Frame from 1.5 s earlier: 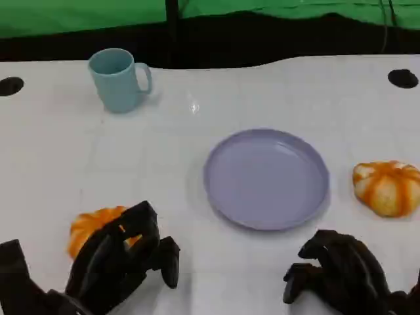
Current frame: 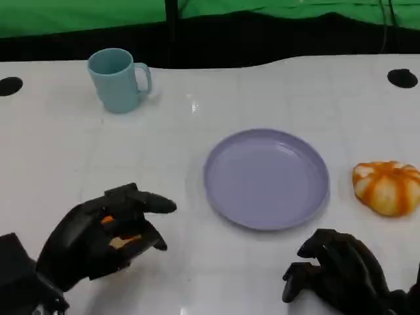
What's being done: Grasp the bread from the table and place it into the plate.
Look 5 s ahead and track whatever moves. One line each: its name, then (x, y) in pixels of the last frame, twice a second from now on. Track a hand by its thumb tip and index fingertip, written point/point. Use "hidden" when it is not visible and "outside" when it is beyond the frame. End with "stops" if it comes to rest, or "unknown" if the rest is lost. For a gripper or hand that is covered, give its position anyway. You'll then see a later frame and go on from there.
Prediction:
orange striped bread roll: (107, 240) (107, 240) (107, 239) (109, 237) (112, 231) (115, 226) (130, 214) (160, 188) (217, 163) (251, 163) (260, 171)
left black robot hand: (165, 249)/(175, 207) (146, 250)/(162, 179) (126, 262)/(146, 183) (104, 266)/(125, 203) (106, 259)/(126, 205) (111, 251)/(126, 206) (128, 236)/(135, 194) (157, 209)/(165, 168) (210, 186)/(221, 142) (240, 183)/(255, 139) (240, 183)/(261, 135)

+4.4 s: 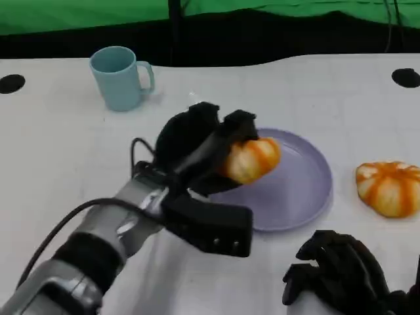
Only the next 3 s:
orange striped bread roll: (249, 161) (258, 169) (267, 178) (275, 185) stops
left black robot hand: (240, 183)/(254, 140) (240, 183)/(260, 136) (240, 182)/(265, 132) (237, 185)/(265, 134) (222, 200)/(243, 161) (204, 227)/(214, 196) (190, 253)/(188, 225)

